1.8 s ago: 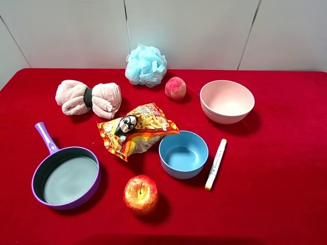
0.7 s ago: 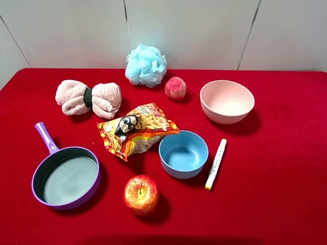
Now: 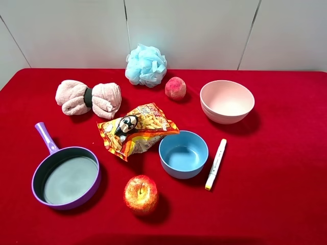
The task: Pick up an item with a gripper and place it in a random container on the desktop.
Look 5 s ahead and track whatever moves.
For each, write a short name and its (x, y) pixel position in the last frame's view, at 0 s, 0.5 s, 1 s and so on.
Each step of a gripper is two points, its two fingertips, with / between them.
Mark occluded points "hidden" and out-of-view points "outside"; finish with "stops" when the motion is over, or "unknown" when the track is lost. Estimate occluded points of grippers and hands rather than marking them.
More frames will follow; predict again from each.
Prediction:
orange snack bag: (137, 131) (137, 131) (137, 131) (137, 131) (137, 131) (137, 131) (137, 131) (137, 131) (136, 133) (134, 136) (133, 137)
black robot gripper: outside outside outside (53, 85)/(11, 78) (84, 73)/(46, 66) (110, 82)/(77, 74) (129, 104)/(101, 93) (149, 126)/(126, 112) (154, 137)/(133, 122) (151, 140)/(136, 128) (146, 138)/(139, 130)

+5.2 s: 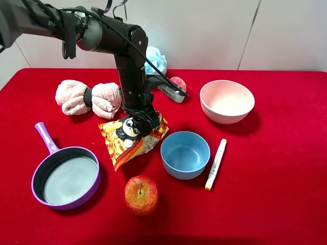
orange snack bag: (133, 137) (134, 134) (136, 122) (133, 107) (125, 97) (89, 120) (48, 152) (38, 171) (60, 168) (60, 175) (60, 175)
black robot gripper: (145, 136)/(140, 130) (144, 132)/(140, 127) (145, 120)/(141, 115) (142, 103)/(139, 98) (133, 93)/(130, 88) (101, 114)/(97, 109) (66, 144)/(63, 138) (60, 165)/(57, 158) (75, 170)/(71, 163) (77, 172)/(78, 154) (83, 165)/(87, 145)

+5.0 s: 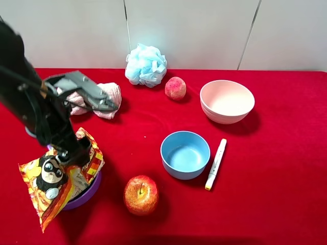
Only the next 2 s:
black robot gripper: (83, 165)/(87, 144) (73, 149)/(77, 120) (55, 141)/(51, 104) outside outside

